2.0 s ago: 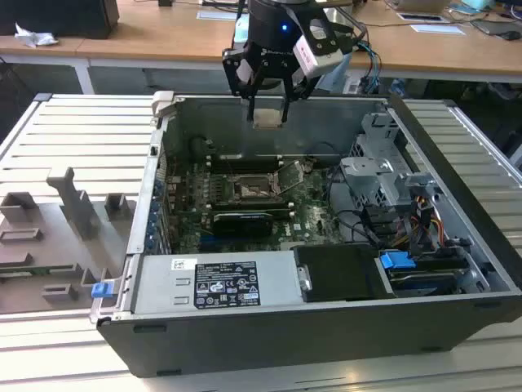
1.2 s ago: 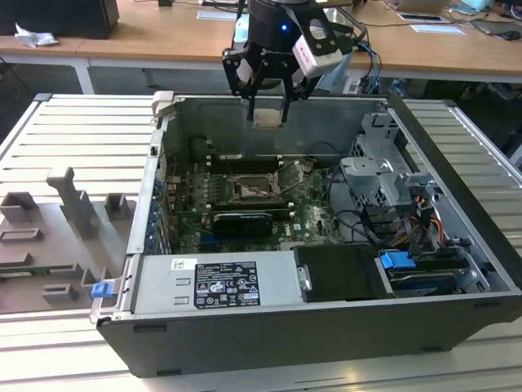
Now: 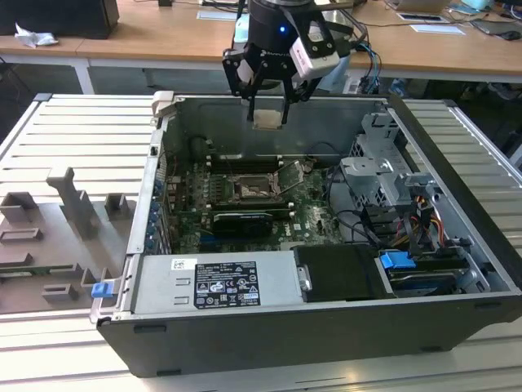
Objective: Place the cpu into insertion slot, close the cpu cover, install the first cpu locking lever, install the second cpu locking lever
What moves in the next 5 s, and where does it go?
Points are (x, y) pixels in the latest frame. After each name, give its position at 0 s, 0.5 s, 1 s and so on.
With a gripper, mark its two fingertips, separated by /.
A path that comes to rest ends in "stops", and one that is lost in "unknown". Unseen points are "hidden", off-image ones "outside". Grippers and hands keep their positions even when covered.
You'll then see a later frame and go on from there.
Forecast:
gripper: (281, 124)/(253, 122) (282, 124)/(253, 122) (282, 126)/(255, 122) (283, 127)/(255, 122) (284, 127)/(256, 122) (284, 129)/(257, 122) (285, 130)/(258, 121) (285, 131)/(260, 121) stops

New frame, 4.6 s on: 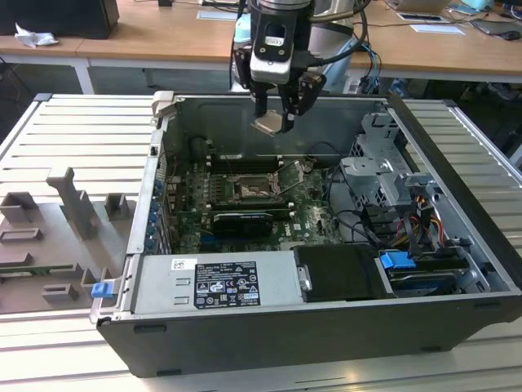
silver square CPU: (269, 123) (269, 124) (269, 125) (269, 126) (269, 127) (269, 128) (269, 129) (269, 130) (269, 131) stops
gripper: (285, 133)/(263, 121) (285, 134)/(264, 121) (285, 136)/(266, 121) (284, 137)/(267, 122) (284, 138)/(268, 123) (284, 140)/(267, 125) (284, 142)/(267, 127) (283, 143)/(268, 128) (283, 144)/(269, 128) (282, 146)/(271, 130) (281, 148)/(272, 131)

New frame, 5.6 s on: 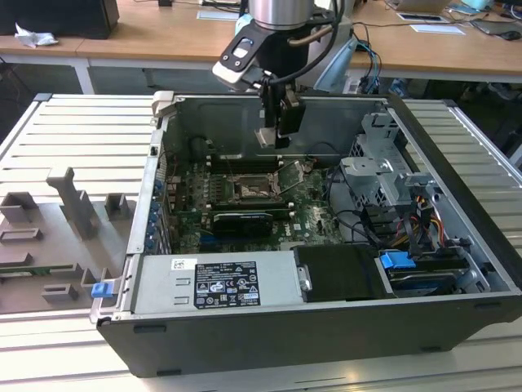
silver square CPU: (268, 137) (268, 141) (268, 144) (266, 148) (263, 152) (261, 155) (259, 159) (258, 162) (256, 165) (255, 168) (254, 172)
gripper: (281, 150)/(272, 133) (280, 153)/(272, 136) (278, 158)/(272, 140) (276, 162)/(271, 144) (274, 165)/(269, 148) (270, 168)/(266, 151) (266, 172)/(262, 155) (264, 177)/(260, 159) (263, 179)/(260, 162) (262, 183)/(259, 165) (261, 186)/(258, 168)

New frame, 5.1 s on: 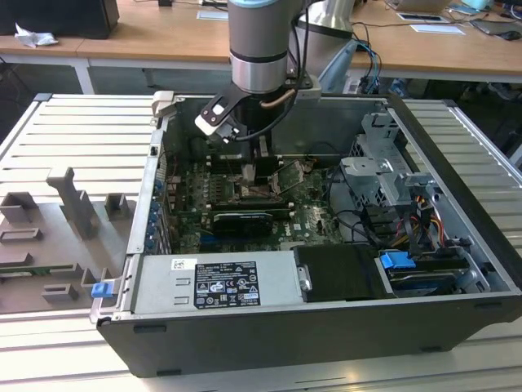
silver square CPU: (254, 172) (253, 175) (252, 177) (251, 177) (251, 178) (251, 180) (252, 182) stops
gripper: (261, 186)/(258, 169) (260, 189)/(257, 172) (259, 191)/(256, 174) (257, 191)/(254, 174) (257, 192)/(254, 175) (257, 194)/(254, 177) (258, 195)/(256, 178) (258, 197)/(256, 180) stops

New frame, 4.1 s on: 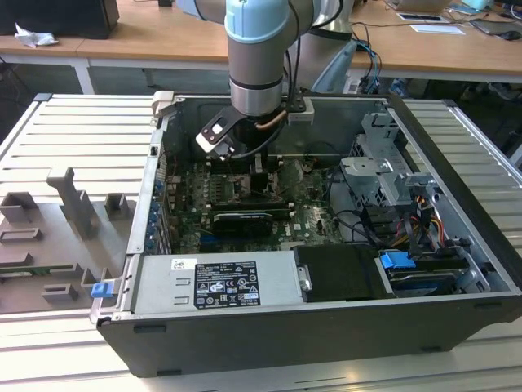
gripper: (258, 199)/(256, 181) (257, 199)/(256, 182) (257, 199)/(256, 183) (257, 201)/(255, 180) (258, 200)/(255, 178) (258, 196)/(256, 180) (257, 192)/(256, 184) (257, 187)/(257, 187) stops

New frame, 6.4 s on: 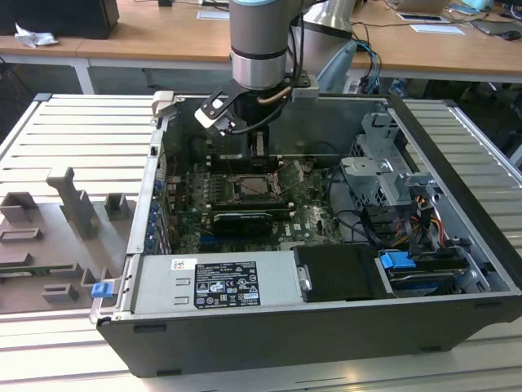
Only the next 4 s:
gripper: (258, 175)/(258, 175) (258, 168)/(258, 168) (259, 163)/(259, 162) (263, 163)/(263, 163) (271, 163)/(271, 163) (272, 160)/(272, 160) (281, 159)/(280, 159) (290, 159)/(290, 159) (292, 159)/(292, 159)

